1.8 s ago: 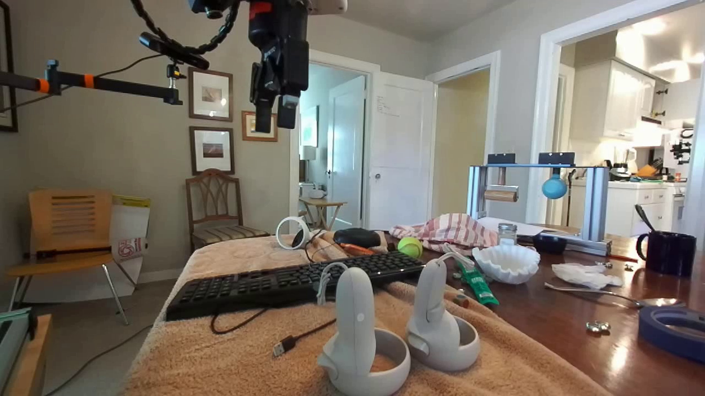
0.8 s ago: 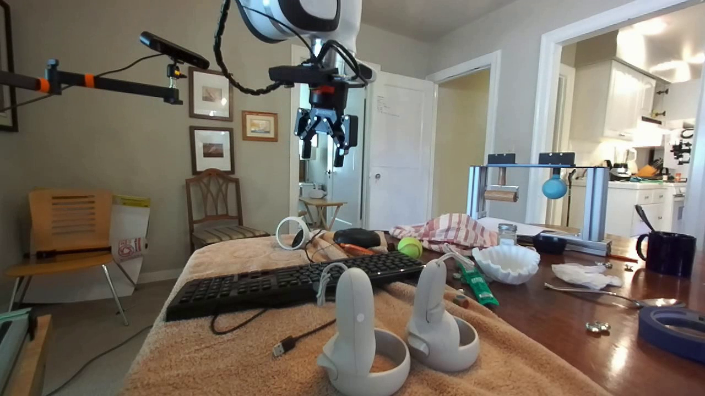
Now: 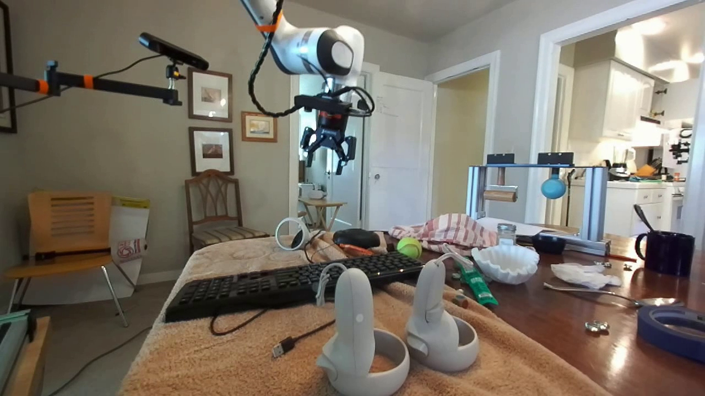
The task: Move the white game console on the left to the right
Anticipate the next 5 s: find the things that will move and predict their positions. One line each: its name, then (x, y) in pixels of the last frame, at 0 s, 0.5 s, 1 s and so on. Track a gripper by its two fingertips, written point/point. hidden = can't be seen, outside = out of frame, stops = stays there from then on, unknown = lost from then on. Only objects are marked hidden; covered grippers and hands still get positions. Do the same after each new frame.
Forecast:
gripper: (339, 174)/(311, 167) (323, 186)/(296, 181) (320, 191)/(292, 187) (325, 193)/(298, 187) (333, 207)/(305, 199) (316, 216)/(289, 207) (311, 223)/(284, 214) (314, 230)/(287, 221) (315, 234)/(288, 227) (318, 235)/(292, 229) (313, 236)/(294, 233)

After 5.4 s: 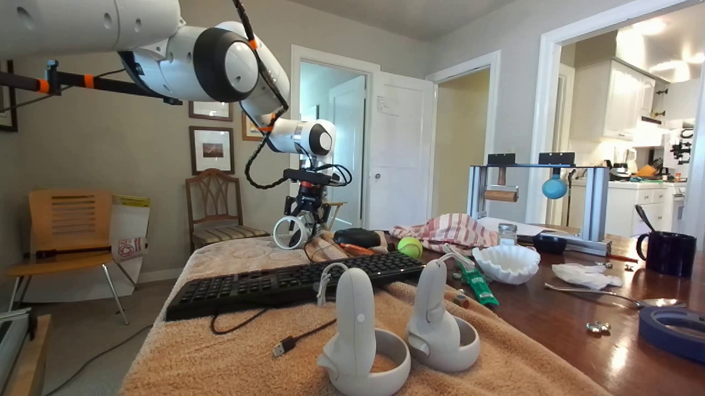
gripper: (314, 235)/(293, 231) (308, 230)/(286, 226) (310, 233)/(287, 229) (313, 240)/(289, 236) (314, 242)/(294, 238) (309, 241)/(296, 239) (313, 209)/(301, 207) (309, 194)/(296, 193) (314, 206)/(288, 202) (312, 220)/(285, 216) (310, 228)/(284, 224)

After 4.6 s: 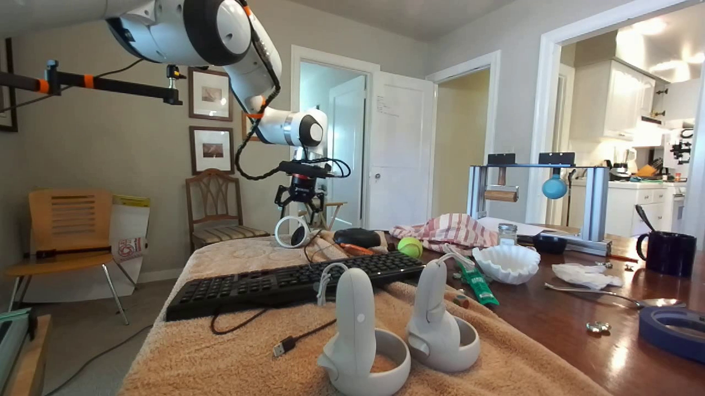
white VR controller: (295, 232) (295, 232) (295, 232) (295, 232) (294, 232) (294, 231) (296, 200) (296, 182) (296, 167) (299, 160) (284, 156)
gripper: (312, 223)/(285, 218) (310, 229)/(285, 225) (307, 234)/(286, 231) (306, 236)/(289, 233) (305, 241)/(288, 239) (305, 239)/(291, 238) (309, 211)/(296, 209) (321, 185)/(309, 184) (316, 168)/(307, 168) (322, 157)/(315, 161) (305, 150)/(302, 159)

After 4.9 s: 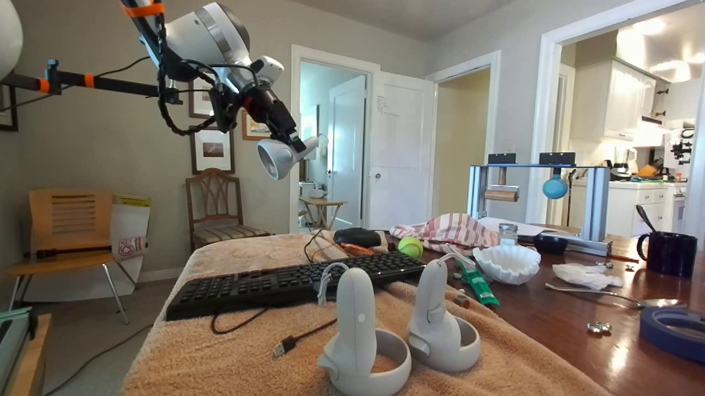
white VR controller: (283, 156) (286, 157) (280, 154) (229, 144) (192, 146) (198, 152) (220, 186) (226, 207) (226, 207) (255, 214) (263, 212)
gripper: (304, 150)/(301, 159) (306, 150)/(304, 159) (299, 145)/(301, 158) (241, 128)/(257, 150) (194, 120)/(224, 147) (204, 117)/(239, 147) (220, 154)/(261, 176) (229, 179)/(269, 197) (196, 186)/(245, 197) (230, 201)/(277, 208) (254, 188)/(298, 189)

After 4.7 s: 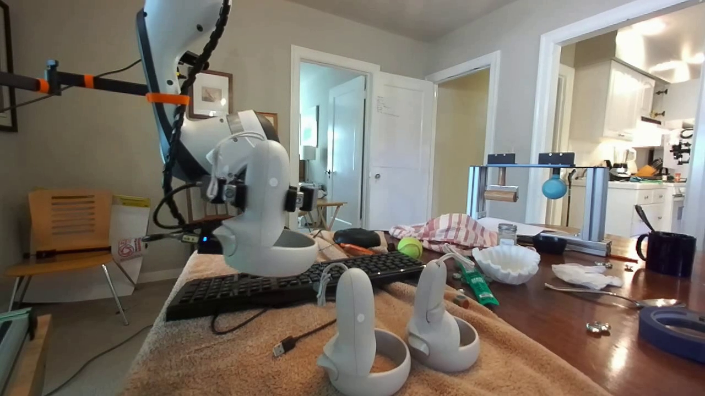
white VR controller: (264, 216) (261, 214) (238, 252) (246, 269) (249, 300) (229, 328) (217, 355) (244, 359) (261, 360) stops
gripper: (246, 196)/(292, 200) (240, 199)/(284, 199) (209, 240)/(255, 235) (218, 258)/(263, 253) (220, 294)/(266, 287) (198, 324)/(250, 317) (176, 358)/(235, 352) (200, 369)/(259, 361) (225, 362)/(280, 353) (230, 355)/(284, 347) (226, 343)/(300, 332)

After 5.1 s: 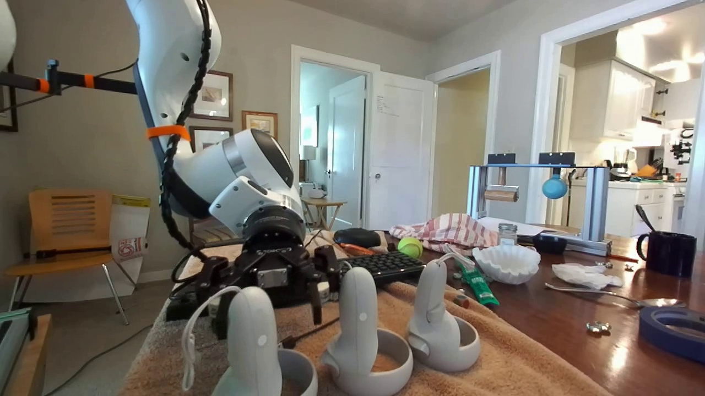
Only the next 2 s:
gripper: (227, 330)/(314, 316) (260, 268)/(349, 249) (319, 241)/(384, 219) (349, 207)/(388, 183) (364, 179)/(385, 157)

